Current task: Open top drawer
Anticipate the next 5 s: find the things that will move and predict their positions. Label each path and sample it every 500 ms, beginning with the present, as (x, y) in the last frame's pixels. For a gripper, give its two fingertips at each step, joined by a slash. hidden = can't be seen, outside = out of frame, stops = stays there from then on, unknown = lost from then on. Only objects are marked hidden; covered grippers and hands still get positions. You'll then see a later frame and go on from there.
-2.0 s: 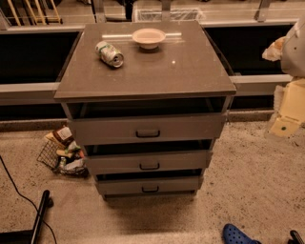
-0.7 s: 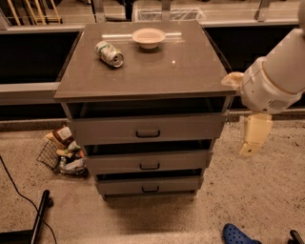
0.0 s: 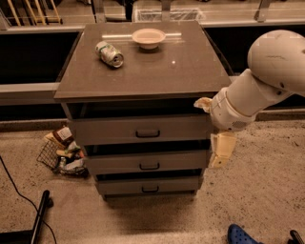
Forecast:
robot gripper with tan fingers: (194, 105)/(211, 167) (189, 107)/(206, 168) (183, 114)/(200, 170) (183, 113)/(196, 166) (180, 111)/(193, 162) (176, 109)/(189, 158) (173, 107)/(185, 154) (170, 109)/(183, 154) (169, 111)/(178, 149) (168, 115)/(175, 144) (169, 119)/(174, 142)

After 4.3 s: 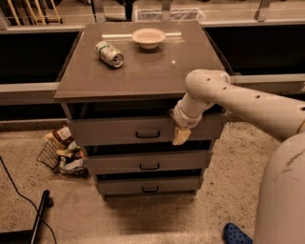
gray drawer with black handle: (147, 122) (147, 125) (148, 127) (148, 129) (148, 129) (148, 129) (148, 130) (148, 132) (148, 134) (148, 138) (148, 140)
robot gripper with tan fingers: (168, 113)/(175, 144) (169, 118)/(174, 143) (169, 123)/(173, 142) (169, 125)/(174, 143) (169, 121)/(177, 150) (168, 117)/(180, 156) (169, 121)/(180, 159) (170, 129)/(178, 158) (171, 136)/(175, 155) (170, 142)/(175, 158) (170, 145)/(174, 160)

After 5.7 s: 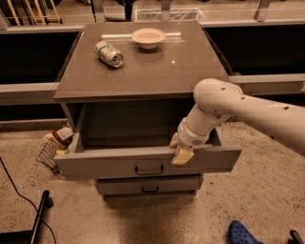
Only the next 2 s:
robot gripper with tan fingers: (170, 147)/(174, 163) (170, 149)/(173, 166) (169, 150)/(173, 166) (167, 145)/(177, 174) (165, 141)/(180, 181)

